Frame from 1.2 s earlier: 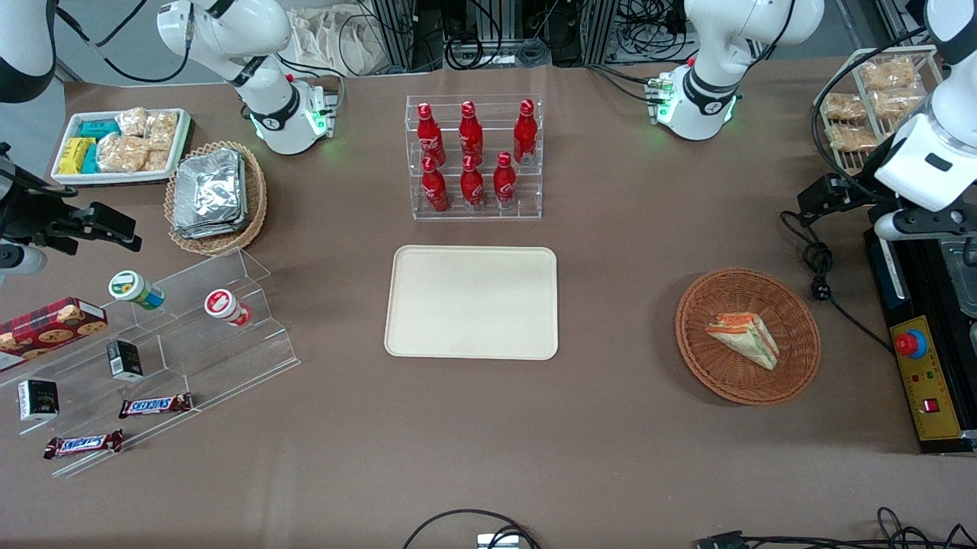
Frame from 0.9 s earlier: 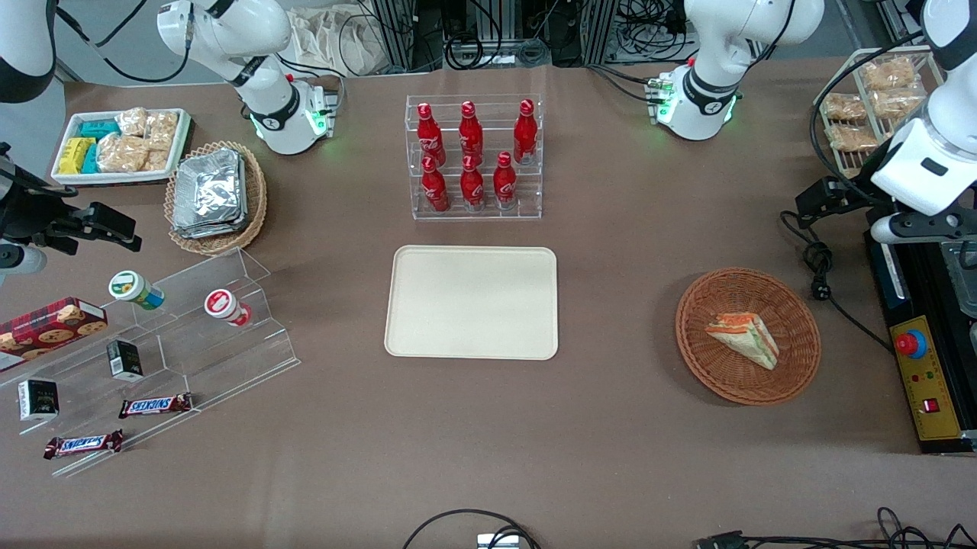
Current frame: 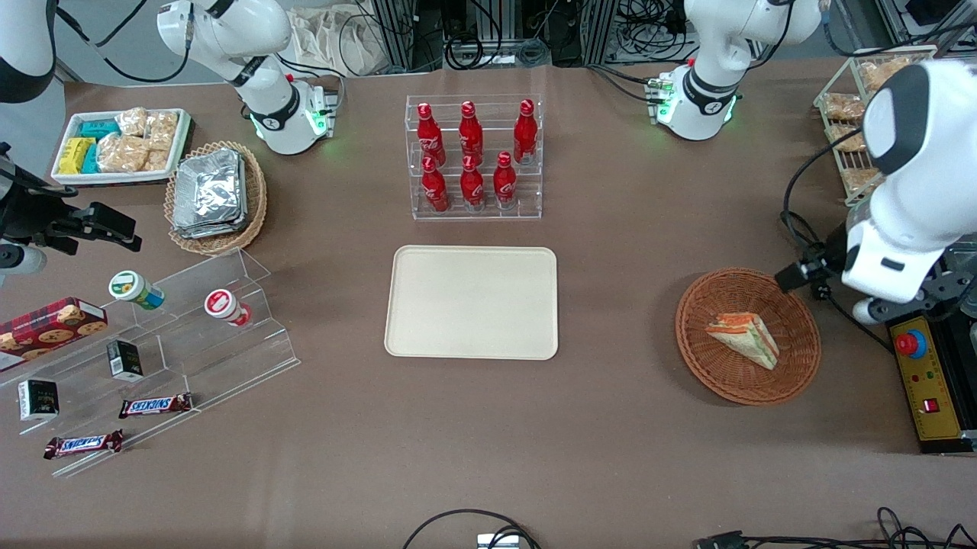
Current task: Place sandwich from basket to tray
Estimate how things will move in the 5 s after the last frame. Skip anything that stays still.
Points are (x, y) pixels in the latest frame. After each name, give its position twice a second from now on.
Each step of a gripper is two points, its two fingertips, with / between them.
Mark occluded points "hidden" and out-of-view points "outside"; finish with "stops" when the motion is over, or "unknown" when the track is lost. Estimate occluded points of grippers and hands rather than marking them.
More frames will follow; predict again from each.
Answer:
wrapped triangular sandwich: (745, 337) (745, 337) (745, 337) (745, 337) (745, 337) (750, 337) (763, 336) (775, 328) (749, 301) (656, 289) (560, 298)
gripper: (785, 287)/(838, 267) (763, 327)/(800, 297) (752, 339)/(780, 309) (745, 343)/(770, 313) (739, 345)/(762, 315) (742, 338)/(753, 325) (748, 328)/(756, 323) (781, 321)/(790, 321) (763, 284)/(773, 286) (650, 261)/(660, 263) (553, 275)/(561, 276)

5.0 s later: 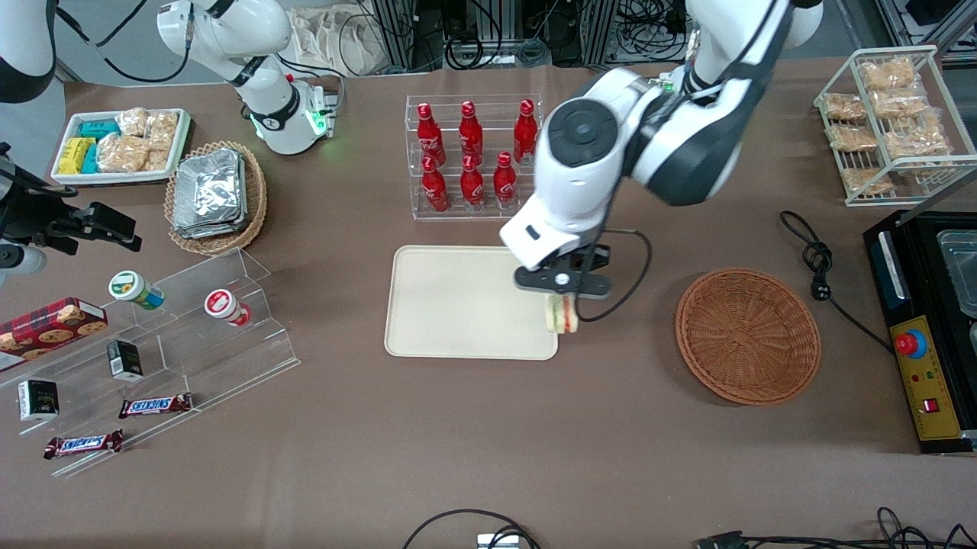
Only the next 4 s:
wrapped triangular sandwich: (562, 297) (536, 308) (524, 305) stops
gripper: (557, 274)/(566, 275) (529, 292)/(536, 293) (521, 290)/(527, 291) (517, 291)/(524, 291) (507, 291)/(530, 294) (496, 292)/(538, 296) (523, 304)/(570, 310) (639, 304)/(693, 305) (759, 253)/(819, 249)

